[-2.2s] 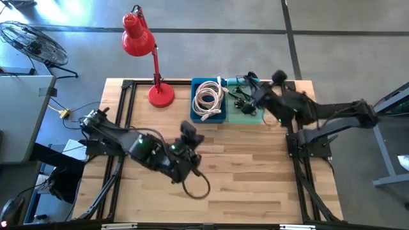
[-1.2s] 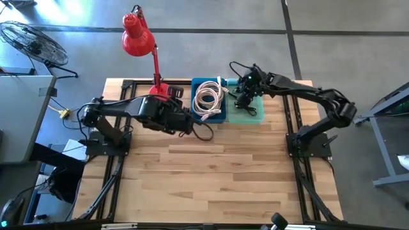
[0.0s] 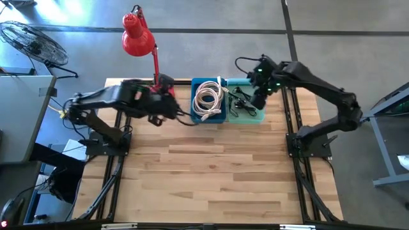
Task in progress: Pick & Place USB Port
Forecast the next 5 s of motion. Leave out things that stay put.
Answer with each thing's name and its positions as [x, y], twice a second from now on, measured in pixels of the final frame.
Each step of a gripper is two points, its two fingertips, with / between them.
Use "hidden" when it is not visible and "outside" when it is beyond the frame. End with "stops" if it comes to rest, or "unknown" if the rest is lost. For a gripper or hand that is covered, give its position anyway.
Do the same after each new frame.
robot's left gripper: [175, 96]/[174, 96] [151, 88]/[151, 88] [154, 106]/[154, 106] [160, 119]/[160, 119] [167, 127]/[167, 127] [168, 129]/[168, 129] [168, 134]/[168, 134] stops
robot's right gripper: [254, 98]/[256, 94] [271, 108]/[271, 108] [284, 126]/[284, 126] [280, 128]/[280, 128] [262, 125]/[262, 125] [257, 127]/[257, 126] [256, 125]/[256, 125] [255, 125]/[255, 125] [255, 129]/[255, 129] [256, 132]/[256, 132] [256, 134]/[256, 134]

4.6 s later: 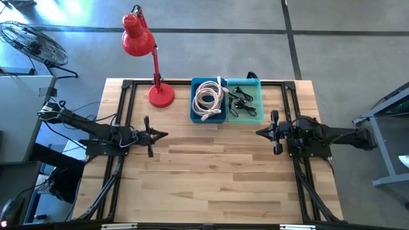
robot's left gripper: [168, 135]/[168, 135] [168, 135]/[168, 135] [168, 136]/[168, 136] [168, 137]/[168, 137] [168, 141]/[168, 141] [160, 147]/[160, 147] stops

